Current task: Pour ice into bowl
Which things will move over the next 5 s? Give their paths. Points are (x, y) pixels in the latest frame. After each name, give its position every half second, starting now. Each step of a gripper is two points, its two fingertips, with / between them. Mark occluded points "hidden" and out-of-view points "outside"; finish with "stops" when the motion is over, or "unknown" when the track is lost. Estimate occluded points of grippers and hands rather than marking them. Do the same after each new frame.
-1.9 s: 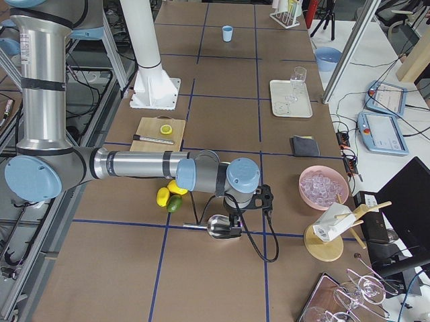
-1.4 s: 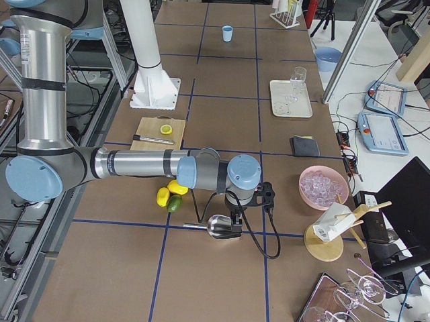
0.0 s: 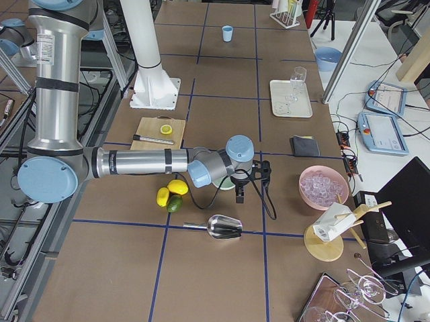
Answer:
pale green bowl: (224, 177) (224, 177) (224, 177) (222, 175) (223, 163) (229, 138) (232, 112) (233, 87) (233, 80) (234, 72) (233, 70)
robot's left gripper: outside outside outside outside outside/(231, 5) (229, 2)/(228, 8) (225, 1)/(223, 6) (222, 9)/(222, 14) (217, 19)/(218, 25) (216, 23)/(217, 29) (217, 24)/(218, 30)
robot's right gripper: (241, 178)/(240, 199) (228, 177)/(226, 196) (222, 177)/(220, 195) (220, 180)/(219, 192) (218, 180)/(217, 181) (223, 152)/(222, 153) (229, 119)/(229, 120) (229, 93)/(228, 94) (221, 78)/(221, 79) (227, 75)/(227, 76) (228, 76)/(228, 77)

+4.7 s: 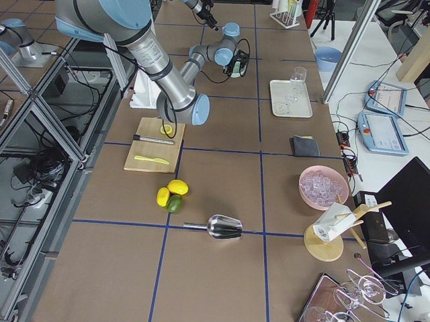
robot's left gripper: (216, 23)/(217, 30) (218, 24)/(219, 31) (218, 25)/(219, 32) (218, 29)/(219, 36) (221, 30)/(222, 37) (224, 28)/(224, 35) (224, 32)/(224, 39) (225, 30)/(226, 37) stops
robot's right gripper: (229, 75)/(229, 76) (227, 76)/(227, 77) (229, 75)/(228, 76) (234, 69)/(230, 76) (237, 62)/(232, 73) (236, 63)/(231, 73) (234, 62)/(230, 71) (233, 67)/(229, 77) (234, 78)/(230, 88) (235, 82)/(232, 92) (235, 82)/(232, 92)

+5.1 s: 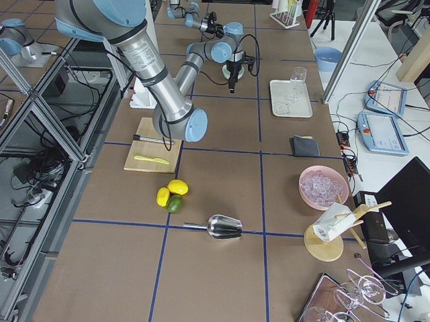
light blue cup: hidden hidden hidden (233, 26) (236, 30) (238, 35) (239, 40) (240, 45) (241, 47) stops
robot's left gripper: (228, 30)/(229, 37) (228, 30)/(230, 37) (231, 31)/(232, 36) (236, 25)/(236, 31) (238, 29)/(237, 35) (240, 38)/(239, 44) (242, 46)/(241, 53) (243, 47)/(241, 54) (243, 47)/(240, 56) (244, 45)/(241, 55) (244, 43)/(241, 53)
robot's right gripper: (235, 83)/(232, 93) (235, 83)/(232, 93) (235, 83)/(232, 93) (235, 84)/(232, 94) (233, 85)/(230, 96) (233, 86)/(230, 96) (234, 86)/(232, 96) (235, 87)/(232, 97) (234, 90)/(232, 101) (234, 95)/(233, 107) (234, 96)/(233, 108)

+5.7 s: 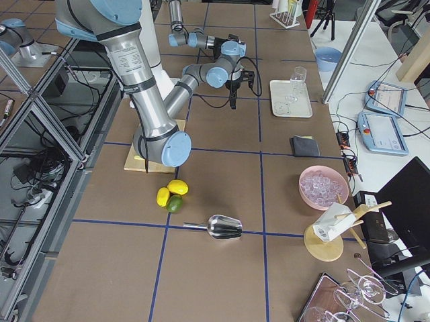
light blue cup: (241, 48) (241, 46) (241, 45) (240, 43) (240, 41) (240, 39) (238, 30) (235, 22) (233, 16) stops
robot's left gripper: (244, 44)/(241, 53) (244, 43)/(242, 50) (244, 41)/(242, 48) (244, 40)/(243, 46) (244, 39)/(243, 45) (244, 36)/(243, 43) (241, 26)/(240, 34) (239, 15)/(238, 23) (237, 10)/(237, 18) stops

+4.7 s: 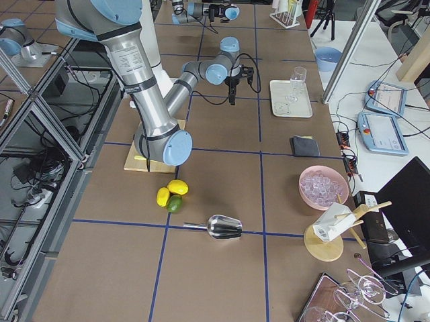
light blue cup: (232, 13) (232, 15) (231, 17) (231, 19) (231, 21) (231, 23) (230, 25) (230, 28) (230, 30) (230, 32) (230, 34)
robot's left gripper: (237, 7)/(236, 17) (236, 10)/(235, 21) (236, 14)/(233, 23) (235, 18)/(233, 24) (234, 20)/(232, 24) (234, 22)/(232, 25) (234, 25)/(232, 30) (234, 28)/(232, 32) (233, 30)/(232, 35) (233, 33)/(232, 38) (233, 34)/(232, 39)

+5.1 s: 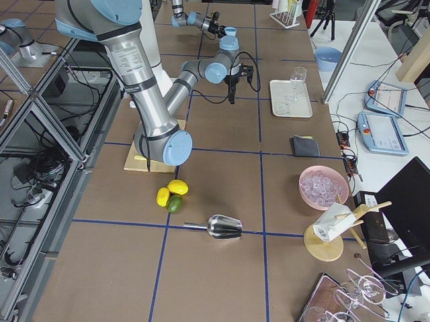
robot's left gripper: (233, 34)/(232, 39) (232, 34)/(231, 40) (231, 35)/(230, 41) (231, 35)/(229, 41) (231, 33)/(230, 39) (233, 29)/(231, 35) (234, 23)/(232, 30) (237, 20)/(235, 26) (242, 14)/(240, 23) (250, 5)/(248, 16) outside/(251, 10)
robot's right gripper: (234, 90)/(232, 103) (234, 91)/(232, 103) (233, 91)/(232, 104) (233, 91)/(232, 104) (233, 91)/(232, 104) (233, 91)/(232, 103) (233, 91)/(232, 103) (233, 89)/(231, 102) (235, 81)/(234, 93) (239, 73)/(237, 85) (237, 70)/(236, 81)

